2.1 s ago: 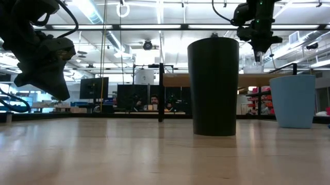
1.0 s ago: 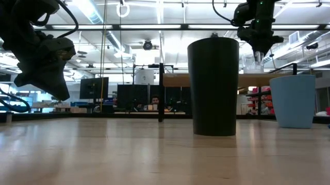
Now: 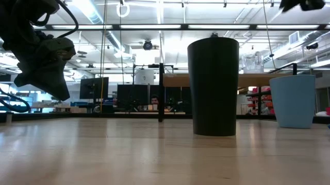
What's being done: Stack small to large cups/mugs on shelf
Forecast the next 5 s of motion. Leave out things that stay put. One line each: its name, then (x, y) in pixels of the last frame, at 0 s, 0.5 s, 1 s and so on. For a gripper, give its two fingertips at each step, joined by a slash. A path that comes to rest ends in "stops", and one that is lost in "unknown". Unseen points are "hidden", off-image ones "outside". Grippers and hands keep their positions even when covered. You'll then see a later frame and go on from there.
light blue cup: (293, 101) (293, 101) (293, 101) (293, 101) (293, 101) (293, 101) (292, 101) (281, 77) (256, 40) (227, 38) (216, 43)
robot's right gripper: (280, 9)/(282, 12) outside/(307, 1) (306, 56)/(309, 59) (298, 69)/(300, 71) (293, 80)/(295, 81) (293, 85)/(294, 85) (291, 90)/(292, 90) (291, 84)/(291, 84) (253, 15)/(253, 15) (226, 21)/(226, 21) (219, 40)/(219, 40)

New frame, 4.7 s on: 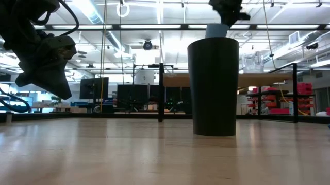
light blue cup: (215, 37) (216, 48) hidden hidden hidden hidden hidden hidden hidden hidden hidden
robot's right gripper: (222, 34)/(222, 34) (222, 44)/(222, 44) (227, 53)/(227, 53) (227, 54)/(227, 54) (228, 54)/(228, 54) (227, 54)/(227, 54) (225, 54)/(225, 54) (224, 58)/(224, 58) (223, 58)/(225, 58) (222, 57)/(225, 57) (225, 48)/(227, 49)

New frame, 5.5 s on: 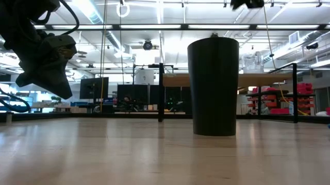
tall black cup: (214, 86) (214, 86) (214, 86) (214, 86) (214, 86) (214, 86) (218, 85) (215, 55) (205, 38) (194, 44) (189, 49)
robot's right gripper: (231, 7)/(233, 11) outside outside (219, 28)/(216, 32) (211, 45)/(209, 49) (212, 59)/(210, 62) (212, 67)/(210, 70) (213, 62)/(212, 63) (192, 4)/(192, 4) (201, 32)/(201, 32) (192, 46)/(192, 46)

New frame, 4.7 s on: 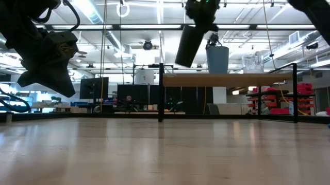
tall black cup: (189, 46) (188, 51) (190, 54) stops
robot's right gripper: (196, 40)/(196, 40) (192, 47)/(192, 47) (197, 49)/(197, 49) (197, 48)/(197, 48) (195, 50)/(195, 50) (196, 51)/(197, 51) (196, 50)/(196, 51) stops

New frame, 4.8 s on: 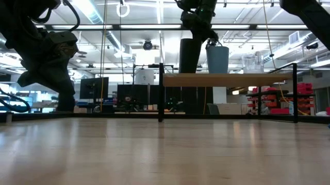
robot's right gripper: (194, 50)/(195, 50) (193, 49)/(196, 51) (191, 48)/(194, 50) (193, 43)/(196, 45) outside/(213, 2) outside outside outside outside outside outside

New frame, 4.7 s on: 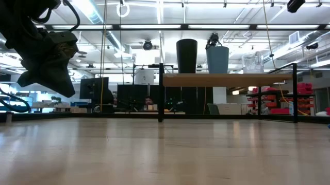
robot's left gripper: (72, 96)/(74, 94) (73, 96)/(74, 94) (65, 99)/(67, 98) (69, 97)/(70, 96) outside outside outside (73, 7)/(72, 4) (80, 14)/(79, 10) (82, 28)/(81, 25) (82, 42)/(81, 40)
robot's right gripper: outside outside outside outside outside outside outside outside outside/(277, 0) (283, 7)/(276, 15) (283, 26)/(276, 32)

